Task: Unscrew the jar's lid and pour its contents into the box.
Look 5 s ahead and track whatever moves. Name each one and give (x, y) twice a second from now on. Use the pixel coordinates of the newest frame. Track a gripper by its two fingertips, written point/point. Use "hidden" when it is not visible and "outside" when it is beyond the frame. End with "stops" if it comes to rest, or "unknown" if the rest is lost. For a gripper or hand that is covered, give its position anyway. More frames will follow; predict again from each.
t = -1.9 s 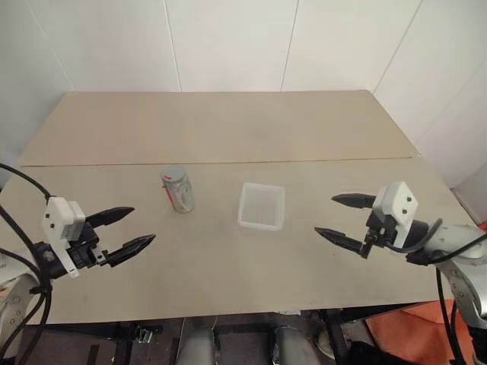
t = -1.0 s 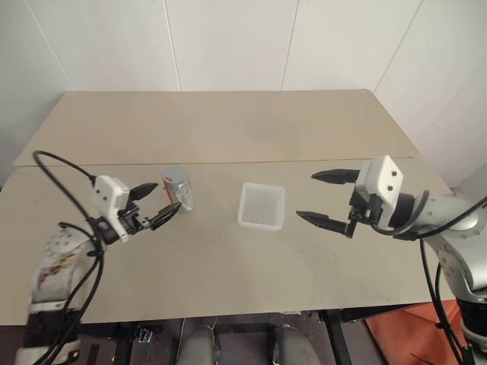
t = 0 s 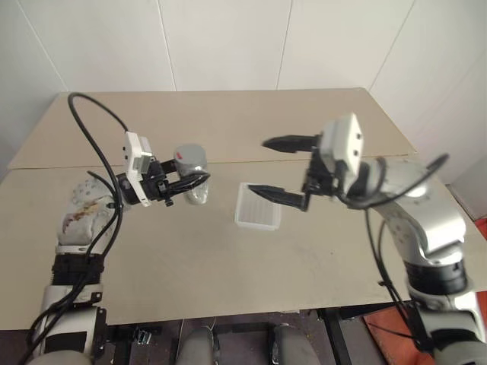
silver jar with red stripe: (193, 177) (206, 184) (219, 190) (223, 193) (227, 183) (228, 178) (227, 180) (227, 182) (224, 181) stops
gray lid with red mark: (189, 155) (204, 161) (218, 167) (222, 169) (224, 160) (225, 154) (225, 156) (225, 159) (223, 157) stops
left gripper: (190, 159)/(210, 175) (207, 163)/(223, 185) (224, 168)/(235, 195) (230, 170)/(239, 199) (235, 164)/(243, 184) (234, 160)/(243, 179) (234, 162)/(243, 182) (234, 163)/(243, 184) (232, 162)/(241, 183) stops
right gripper: (262, 144)/(247, 186) (238, 150)/(233, 188) (215, 156)/(219, 189) (193, 153)/(208, 197) (220, 122)/(205, 161) (213, 132)/(198, 164) (218, 132)/(200, 166) (222, 132)/(203, 167) (233, 129)/(214, 163) (253, 129)/(233, 162) (240, 133)/(221, 167)

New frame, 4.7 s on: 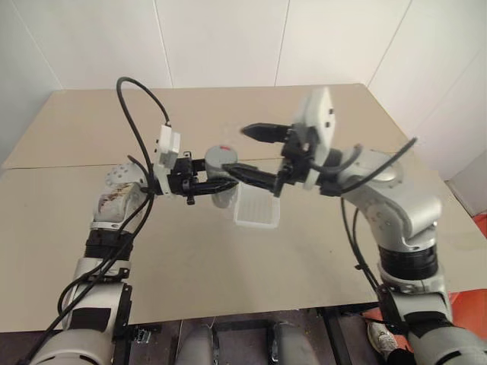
silver jar with red stripe: (222, 181) (220, 180) (219, 180) (220, 181) (219, 181) (220, 176) (229, 157) (250, 137) (264, 151) (241, 134) (227, 132)
gray lid with red mark: (221, 157) (219, 157) (218, 156) (218, 157) (234, 155) (303, 162) (319, 219) (325, 221) stops
left gripper: (230, 162)/(239, 182) (228, 161)/(237, 182) (227, 161)/(235, 181) (227, 162)/(236, 182) (226, 162)/(235, 183) (227, 160)/(237, 180) (233, 146)/(247, 159) (261, 143)/(270, 137) (272, 157)/(279, 156) (241, 131)/(250, 123) (223, 124)/(238, 130)
right gripper: (240, 131)/(221, 166) (240, 135)/(221, 167) (238, 138)/(218, 170) (226, 141)/(209, 172) (231, 146)/(219, 165) (301, 154)/(288, 168) (316, 205)/(302, 218) (313, 180)/(297, 204) (302, 175)/(287, 198) stops

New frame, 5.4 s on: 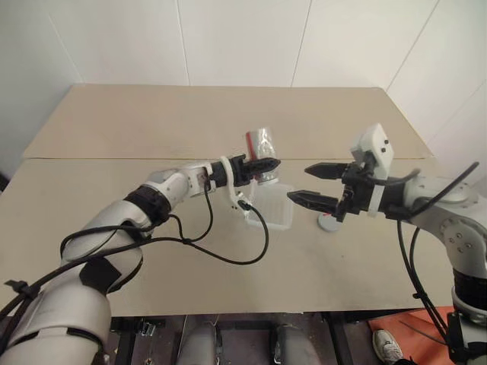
silver jar with red stripe: (263, 156) (272, 154) (256, 123) (214, 160) (215, 153) (216, 162) (230, 150) (264, 166) (245, 145) (203, 164) (200, 179)
small reddish-brown piece: hidden hidden hidden hidden hidden hidden hidden (262, 214) (260, 199) stops
left gripper: (272, 162)/(281, 161) (282, 162)/(290, 161) (266, 126)/(273, 111) (207, 148)/(228, 153) (206, 141)/(229, 143) (209, 150)/(231, 154) (239, 152)/(246, 142) (274, 173)/(282, 172) (253, 147)/(263, 144) (193, 154)/(216, 160) (187, 173)/(218, 182)

